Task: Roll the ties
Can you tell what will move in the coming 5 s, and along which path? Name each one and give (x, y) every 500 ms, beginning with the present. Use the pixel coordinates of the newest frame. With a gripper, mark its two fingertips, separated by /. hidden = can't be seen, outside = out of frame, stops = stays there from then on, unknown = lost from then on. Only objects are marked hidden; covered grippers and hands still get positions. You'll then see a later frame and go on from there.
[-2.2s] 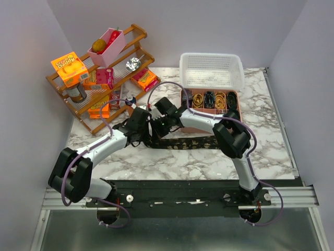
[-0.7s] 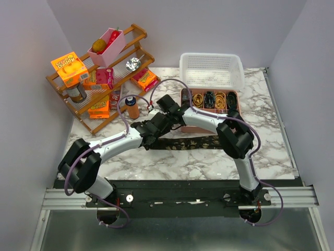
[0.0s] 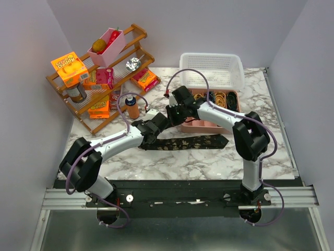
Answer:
robot's left gripper: (140, 138)/(143, 139) (137, 140)/(140, 140) (140, 142)/(142, 143) (147, 141)/(154, 144) (148, 139)/(160, 141) (136, 134)/(149, 132) (135, 140)/(143, 134) (137, 141)/(145, 135) (145, 145)/(153, 140) (148, 142)/(153, 139) (148, 142)/(150, 141)
robot's right gripper: (167, 127)/(167, 127) (175, 125)/(175, 125) (176, 122)/(176, 122) (176, 122)/(176, 122) (176, 122)/(176, 122) (166, 129)/(166, 129) (149, 139)/(149, 139) (151, 140)/(151, 140) stops

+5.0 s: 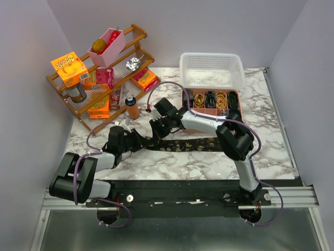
robot's left gripper: (148, 142)/(150, 141) (146, 141)/(148, 140) (145, 138)/(148, 138) (148, 136)/(151, 136) (149, 138)/(152, 138) (146, 137)/(149, 137) (146, 140)/(149, 141) (150, 142)/(153, 143) (153, 143)/(159, 145) (160, 139)/(168, 141) (140, 132)/(151, 131)
robot's right gripper: (154, 141)/(154, 141) (154, 140)/(154, 140) (154, 141)/(154, 141) (153, 141)/(153, 141) (155, 139)/(155, 139) (157, 132)/(157, 132) (170, 122)/(170, 122) (175, 121)/(175, 121) (175, 121)/(175, 121) (175, 121)/(175, 121) (169, 126)/(169, 126)

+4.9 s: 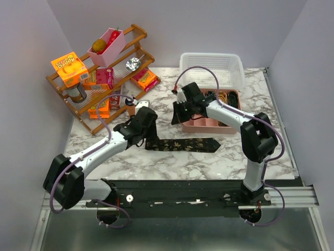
robot's left gripper: (144, 132)/(155, 131) (137, 137)/(147, 133) (139, 140)/(148, 135) (145, 142)/(153, 138) (144, 140)/(152, 137) (148, 145)/(148, 145) (153, 152)/(153, 152) (155, 150)/(155, 150) (156, 150)/(156, 150) (153, 151)/(153, 151) (155, 153)/(155, 153)
robot's right gripper: (171, 124)/(171, 124) (154, 134)/(154, 134) (155, 140)/(155, 140) (158, 142)/(158, 142) (159, 138)/(159, 138) (154, 127)/(154, 127) (155, 132)/(155, 132) (156, 136)/(156, 136) (157, 138)/(157, 138) (154, 124)/(154, 124) (156, 135)/(156, 135)

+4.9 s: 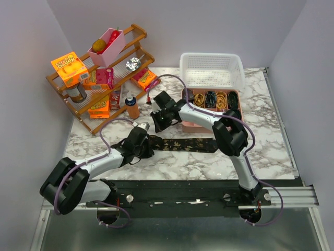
robot's left gripper: (154, 153)/(154, 153) (158, 150)/(158, 150) (156, 152)/(156, 152) (142, 152)/(148, 150) (141, 140)/(151, 134) (144, 140)/(153, 135) (150, 141)/(156, 137) (156, 141)/(158, 139) (154, 138)/(156, 137) (149, 137)/(152, 137) (150, 137)/(154, 137)
robot's right gripper: (156, 133)/(156, 133) (156, 140)/(156, 140) (157, 134)/(157, 134) (159, 126)/(159, 126) (159, 135)/(159, 135) (159, 140)/(159, 140) (161, 140)/(161, 140) (162, 140)/(162, 140) (163, 139)/(163, 139) (160, 142)/(160, 142) (157, 143)/(157, 143)

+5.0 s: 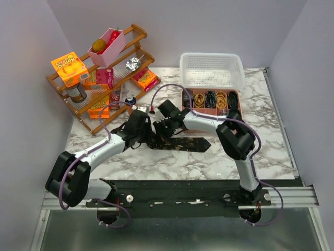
black floral tie: (178, 143) (172, 143) (171, 143) (176, 143) (180, 143) (182, 144) (184, 144) stops
robot's left gripper: (150, 137)/(154, 137) (143, 138)/(147, 138) (144, 139)/(148, 140) (153, 138)/(157, 140) (154, 139)/(162, 141) (156, 139)/(163, 142) (159, 139)/(166, 142) (162, 139)/(169, 142) (170, 141)/(178, 145) (169, 136)/(180, 140) (154, 130)/(166, 130)
robot's right gripper: (157, 143)/(157, 143) (158, 131)/(158, 131) (173, 126)/(173, 126) (176, 126)/(176, 126) (180, 126)/(180, 126) (184, 116)/(184, 116) (192, 114)/(192, 114) (192, 116)/(192, 116) (191, 117)/(191, 117) (190, 119)/(190, 119) (179, 125)/(179, 125)

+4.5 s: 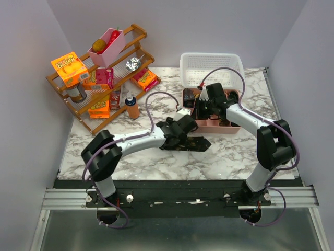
black floral tie: (185, 144) (185, 144) (185, 144) (185, 144) (185, 144) (185, 144) (185, 144) (185, 145) (186, 146) (185, 147) (177, 146)
pink compartment tray: (211, 111) (208, 113) (205, 115) (204, 116) (209, 115) (214, 114) stops
robot's left gripper: (168, 134)/(179, 138) (154, 132)/(166, 131) (157, 138)/(168, 136) (154, 140)/(165, 138) (153, 141)/(163, 138) (156, 141)/(165, 138) (161, 141)/(168, 138) (163, 140)/(169, 138) (168, 142)/(170, 141) (165, 144)/(168, 143) (156, 141)/(161, 141)
robot's right gripper: (190, 119)/(190, 119) (178, 126)/(178, 126) (174, 128)/(174, 128) (167, 128)/(167, 128) (172, 126)/(172, 126) (178, 128)/(178, 128) (175, 134)/(175, 134) (173, 139)/(173, 139) (173, 139)/(173, 139) (174, 134)/(174, 134) (175, 138)/(175, 138)

